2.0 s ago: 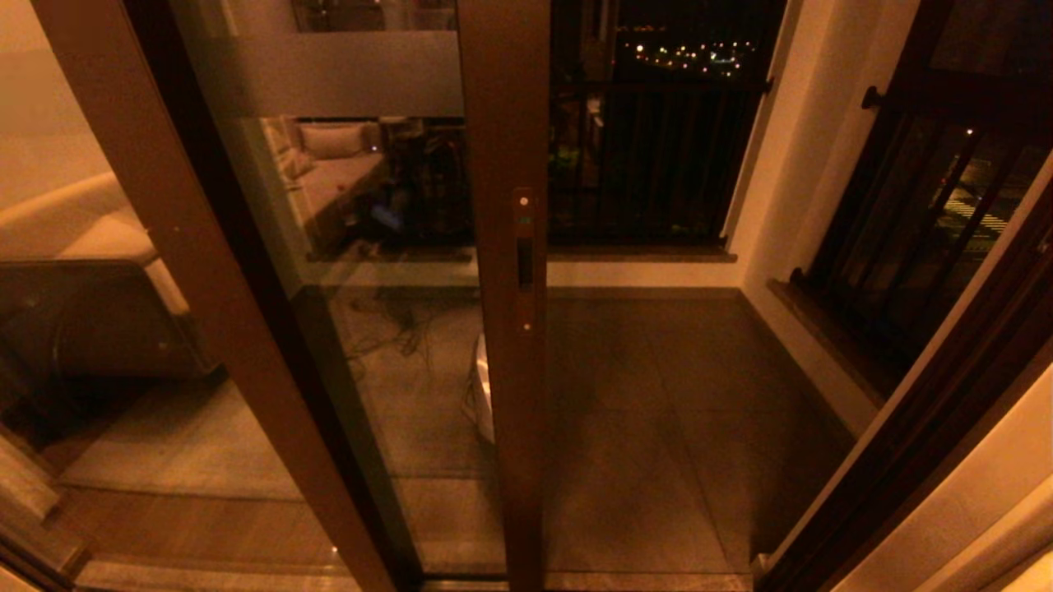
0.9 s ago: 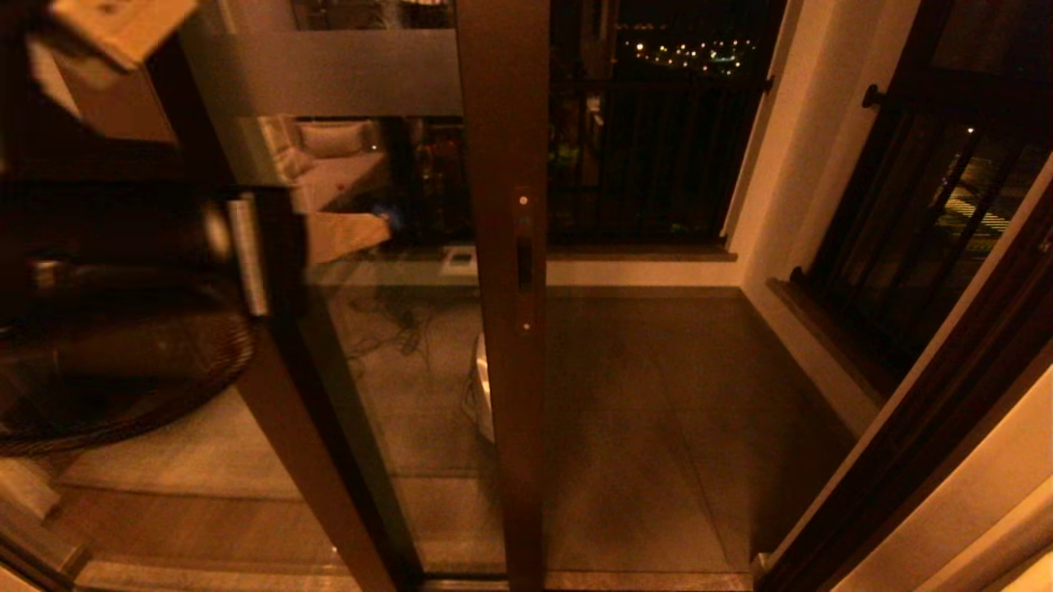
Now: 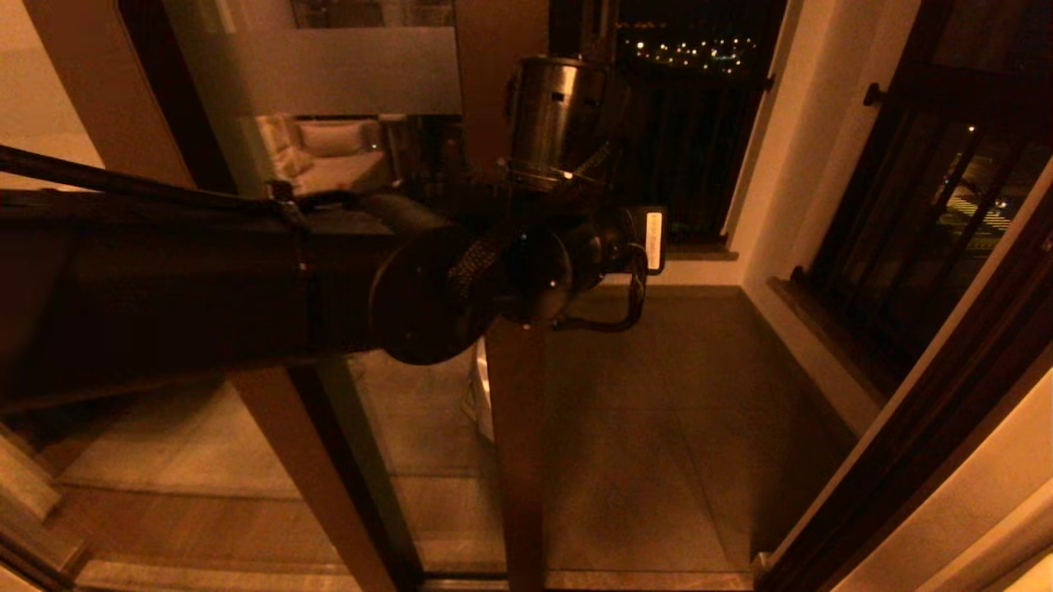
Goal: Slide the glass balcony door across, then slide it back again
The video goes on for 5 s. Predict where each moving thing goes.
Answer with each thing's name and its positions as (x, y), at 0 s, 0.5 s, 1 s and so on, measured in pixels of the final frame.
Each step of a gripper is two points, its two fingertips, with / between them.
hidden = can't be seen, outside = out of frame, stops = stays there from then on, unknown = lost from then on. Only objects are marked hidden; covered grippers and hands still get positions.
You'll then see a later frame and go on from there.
sliding glass door: (370, 255) (370, 255) (369, 255) (364, 255) (355, 255) (342, 255) (327, 257) (312, 257) (297, 258) (281, 259) (268, 260)
robot's left gripper: (635, 206)/(638, 206) (599, 219)/(602, 219) (566, 214)/(569, 214) (546, 213)/(549, 214) (532, 213)/(534, 213) (513, 203)/(515, 203) (491, 202)/(493, 202) (469, 207)/(471, 207) (448, 210)/(451, 210) (425, 212)/(427, 212) (417, 219)/(419, 219)

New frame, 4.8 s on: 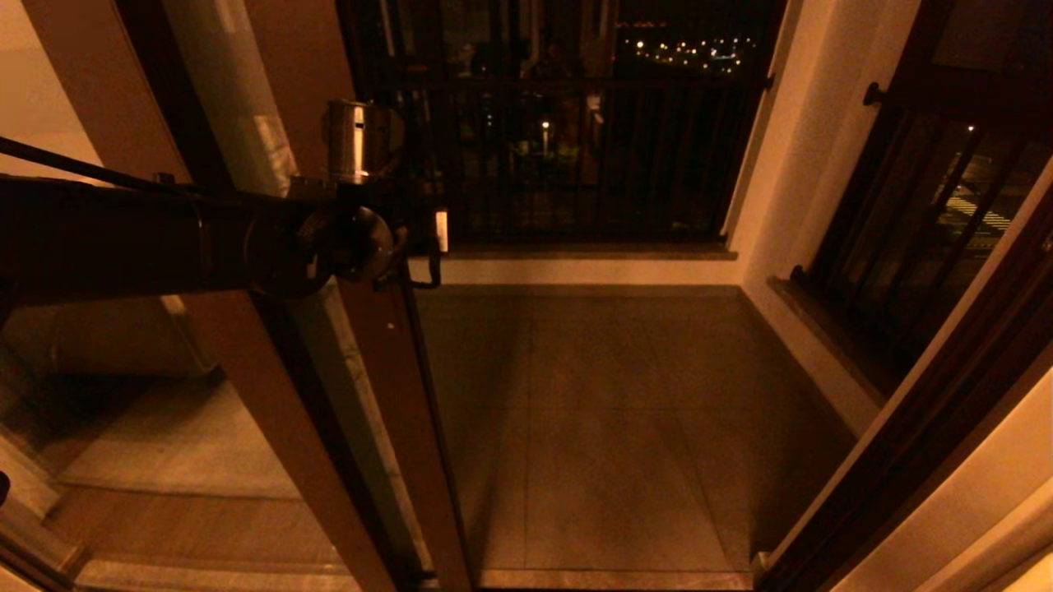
sliding glass door: (270, 260) (265, 260) (262, 260) (252, 261) (244, 261) stops
robot's left gripper: (420, 211)/(422, 211) (404, 225)/(406, 225) (390, 228)/(392, 228) (381, 229)/(383, 229) (379, 231)/(381, 231) (375, 233)/(378, 233) (361, 239)/(363, 239) (353, 239)/(356, 238) (350, 242)/(352, 242) (351, 237)/(354, 237) (338, 220)/(341, 220)

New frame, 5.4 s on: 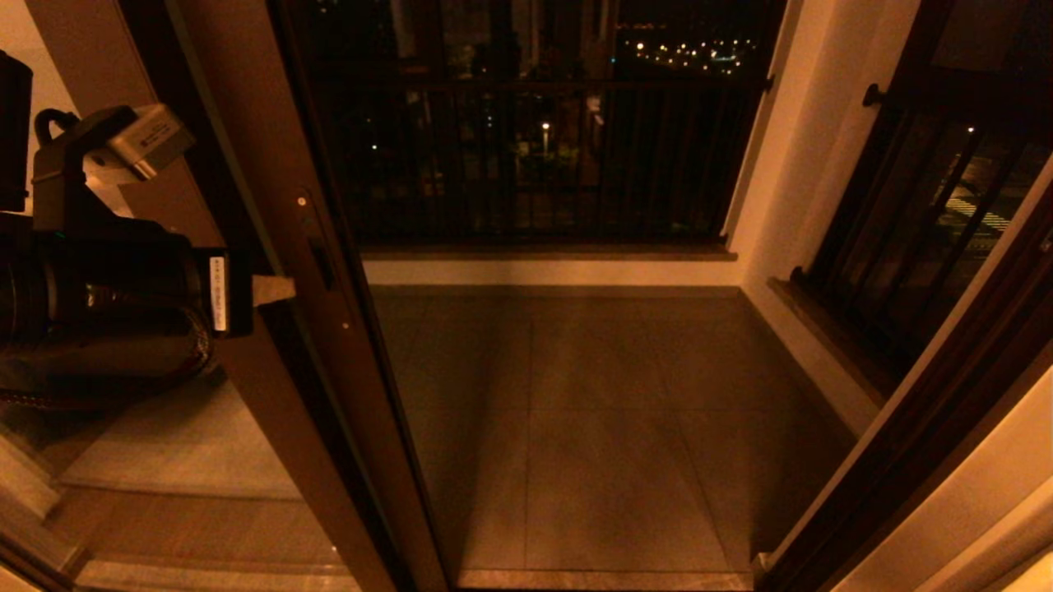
robot's left gripper: (297, 265)/(300, 265) (280, 277)/(323, 275) (306, 258)/(372, 256) (325, 262)/(395, 263) (327, 260)/(398, 259) (332, 259)/(403, 259) (336, 256)/(407, 255) (345, 253)/(415, 253) (356, 252)/(427, 254) (364, 253)/(435, 255) (374, 254)/(447, 257)

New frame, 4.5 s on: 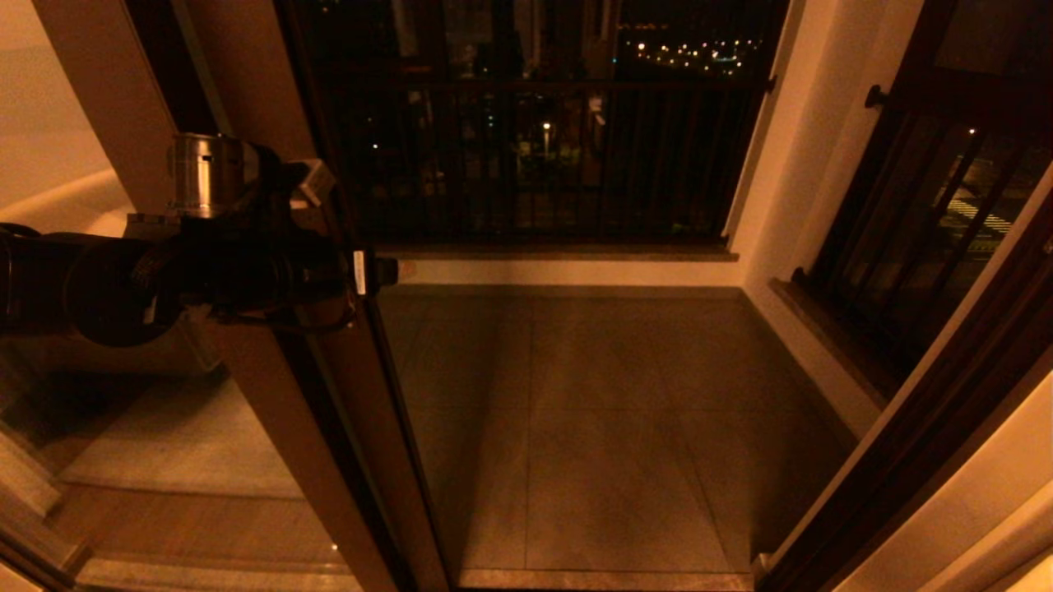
sliding glass door: (242, 261) (248, 261) (254, 260) (258, 260) (265, 260) (277, 259) (286, 258) stops
robot's left gripper: (365, 253)/(436, 255) (374, 254)/(447, 257) (379, 254)/(453, 258) (395, 256)/(470, 262) (403, 255)/(478, 262) (416, 259)/(492, 268) (434, 266)/(511, 277) (425, 265)/(494, 274) (400, 246)/(462, 255) (409, 248)/(470, 257) (422, 249)/(483, 259)

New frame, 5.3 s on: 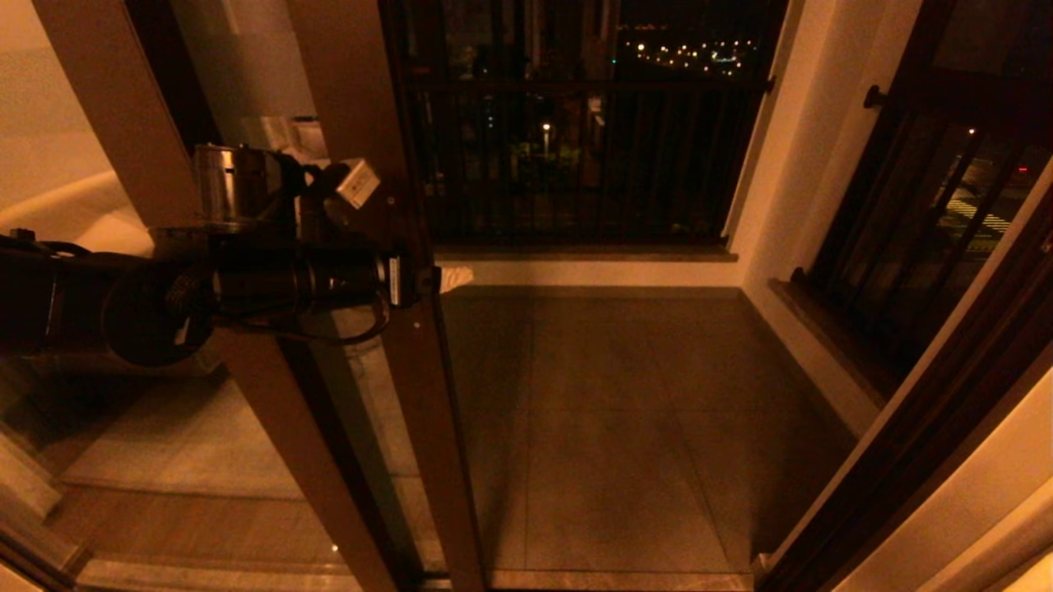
sliding glass door: (288, 258) (295, 258) (303, 257) (311, 257) (318, 257) (329, 257) (336, 257) (346, 255) (361, 255) stops
robot's left gripper: (427, 251)/(488, 261) (444, 251)/(507, 264) (451, 249)/(516, 263) (458, 244)/(525, 258) (473, 240)/(542, 255) (488, 237)/(559, 254) (505, 240)/(578, 258) (521, 241)/(596, 260) (533, 243)/(610, 263) (541, 243)/(618, 264) (517, 246)/(597, 265)

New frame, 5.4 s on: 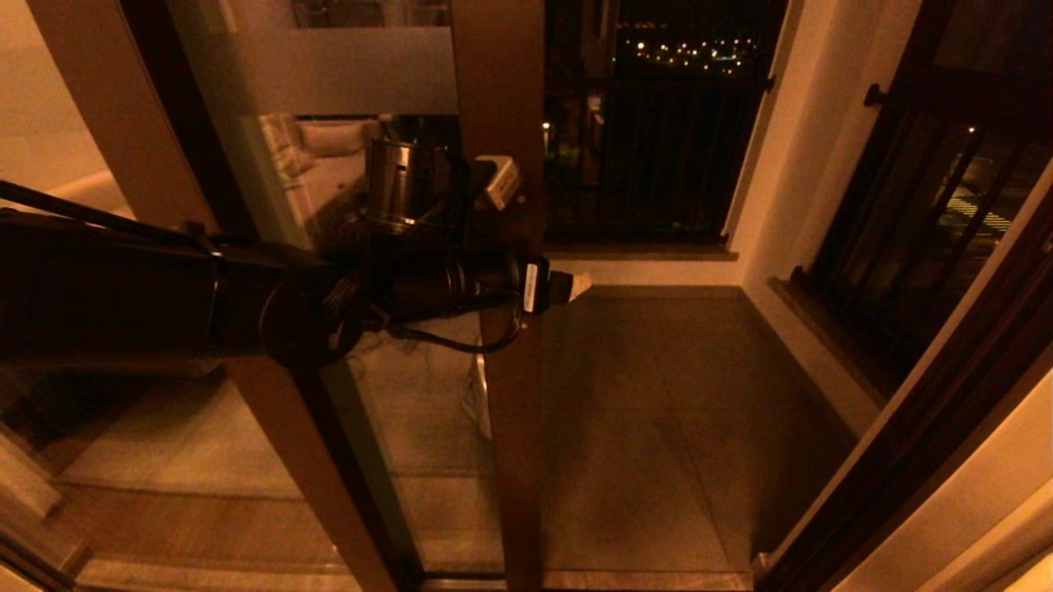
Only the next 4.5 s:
sliding glass door: (367, 255) (372, 255) (385, 255) (399, 255) (413, 255) stops
robot's left gripper: (524, 247)/(603, 265) (537, 241)/(619, 259) (550, 240)/(632, 259) (568, 242)/(653, 263) (592, 244)/(680, 268) (610, 241)/(702, 265) (535, 226)/(638, 252) (66, 181)/(206, 176) outside outside

